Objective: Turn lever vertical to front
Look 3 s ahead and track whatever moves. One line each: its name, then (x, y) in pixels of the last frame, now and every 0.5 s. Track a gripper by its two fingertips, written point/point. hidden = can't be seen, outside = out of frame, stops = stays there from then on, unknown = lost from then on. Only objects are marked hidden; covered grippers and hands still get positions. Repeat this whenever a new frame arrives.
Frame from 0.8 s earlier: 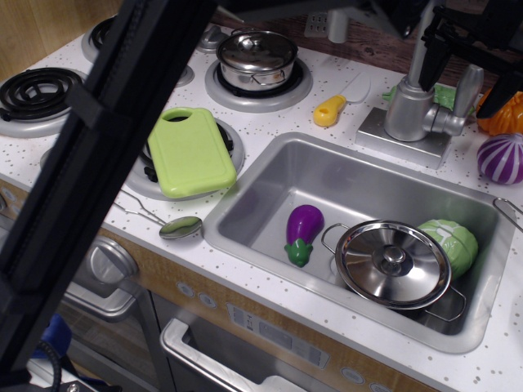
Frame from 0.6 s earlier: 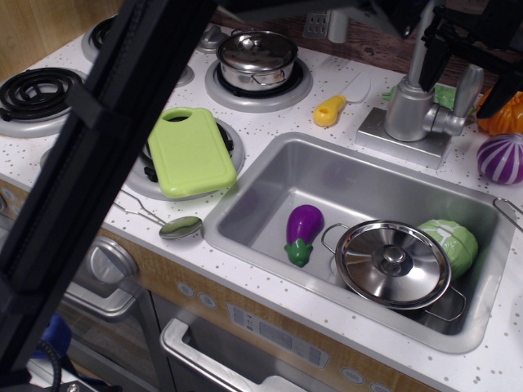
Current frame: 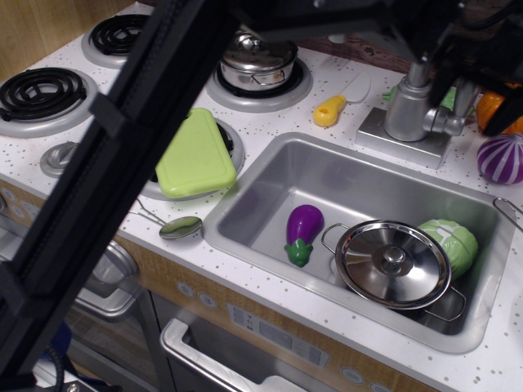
silver faucet lever: (465, 99) (465, 99) (465, 99) (465, 100) (465, 100) (458, 117) (454, 127)
black robot gripper: (433, 105)/(488, 134) (462, 67)/(515, 95) (444, 69)/(493, 97) (446, 90)/(481, 108) (447, 96)/(476, 112) (436, 124)/(465, 137) (429, 140)/(458, 153)

